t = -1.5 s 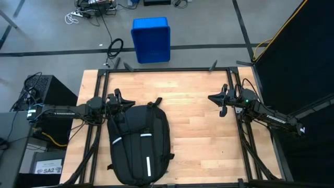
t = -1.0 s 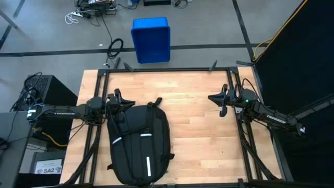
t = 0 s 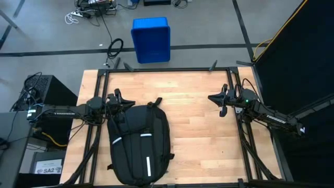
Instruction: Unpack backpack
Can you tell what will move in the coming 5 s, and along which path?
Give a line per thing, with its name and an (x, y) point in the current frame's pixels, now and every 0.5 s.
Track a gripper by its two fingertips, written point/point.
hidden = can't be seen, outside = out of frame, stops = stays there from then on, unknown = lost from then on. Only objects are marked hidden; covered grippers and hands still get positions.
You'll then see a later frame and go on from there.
robot's left gripper: (136, 103)/(136, 103) (136, 103)/(136, 103) (136, 103)/(136, 103) (136, 103)/(136, 103) (136, 103)/(136, 103) (135, 106)/(135, 106) (144, 117)/(144, 117) (146, 134)/(146, 134) (145, 149)/(145, 149) (135, 161)/(135, 161) (142, 178)/(142, 178)

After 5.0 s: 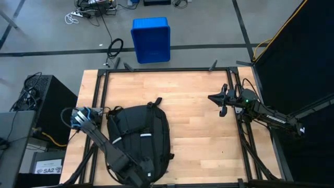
black backpack: (139, 144) (139, 144) (139, 144) (139, 141) (139, 138) (139, 138) (139, 133) (140, 124) (144, 120) (154, 113) (164, 107)
robot's left gripper: (142, 178)/(142, 178) (136, 183)/(136, 183) (137, 185)/(137, 185) (134, 178)/(136, 186) (130, 168)/(131, 176) (134, 171)/(136, 178) (134, 166)/(135, 172) (143, 158)/(144, 160) (153, 147)/(153, 147) (173, 137)/(173, 137) (175, 136)/(175, 136)

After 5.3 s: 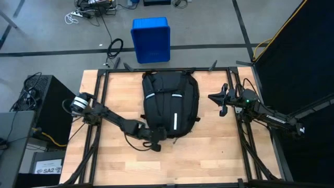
robot's left gripper: (169, 132)/(169, 132) (173, 127)/(173, 127) (173, 126)/(173, 126) (173, 128)/(173, 128) (173, 129)/(173, 129) (174, 129)/(174, 129) (175, 128)/(175, 129) (176, 128)/(176, 129) (176, 125)/(176, 130) (177, 123)/(178, 131) (179, 129)/(179, 137)
robot's right gripper: (208, 96)/(208, 96) (208, 96)/(208, 96) (208, 96)/(208, 96) (208, 96)/(208, 96) (208, 96)/(208, 96) (208, 96)/(208, 96) (208, 96)/(208, 96) (212, 98)/(212, 98) (210, 116)/(210, 115) (202, 128)/(201, 125) (192, 131)/(190, 123)

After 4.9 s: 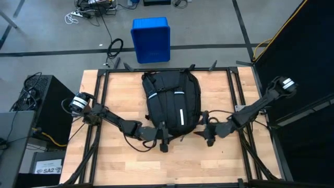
black backpack: (172, 101) (172, 101) (171, 100) (169, 102) (168, 106) (169, 105) (168, 108) (167, 111) (163, 110) (161, 116) (161, 126)
robot's left gripper: (178, 127)/(179, 135) (178, 135)/(178, 143) (177, 129)/(178, 137) (173, 129)/(175, 136) (167, 142)/(169, 148) (163, 127)/(167, 132) (165, 125)/(165, 125) (154, 113)/(154, 113) (147, 87)/(147, 87) (164, 85)/(164, 85) (172, 110)/(172, 110)
robot's right gripper: (193, 132)/(192, 125) (189, 127)/(188, 119) (187, 119)/(187, 119) (183, 116)/(183, 116) (179, 108)/(179, 108) (180, 108)/(180, 108) (182, 106)/(182, 106) (188, 109)/(189, 109) (185, 107)/(185, 107) (188, 115)/(188, 114) (192, 119)/(192, 119)

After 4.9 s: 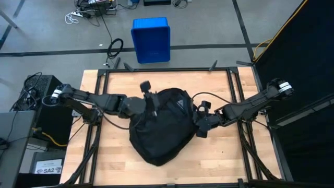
black backpack: (162, 126) (159, 127) (158, 126) (158, 125) (160, 117) (163, 113) (164, 111) (164, 111) (165, 111) (167, 110) (169, 109)
robot's left gripper: (168, 98)/(168, 98) (176, 141)/(176, 141) (176, 149)/(176, 153) (171, 139)/(174, 150) (154, 128)/(156, 133) (149, 114)/(151, 118) (142, 114)/(145, 118) (150, 132)/(153, 136) (157, 134)/(159, 139) (149, 122)/(151, 126) (146, 127)/(149, 131)
robot's right gripper: (193, 119)/(193, 119) (189, 115)/(189, 115) (188, 112)/(188, 112) (187, 112)/(187, 112) (189, 125)/(189, 125) (188, 141)/(187, 138) (191, 154)/(188, 147) (199, 150)/(197, 144) (199, 119)/(200, 115) (189, 138)/(189, 136) (192, 138)/(192, 136)

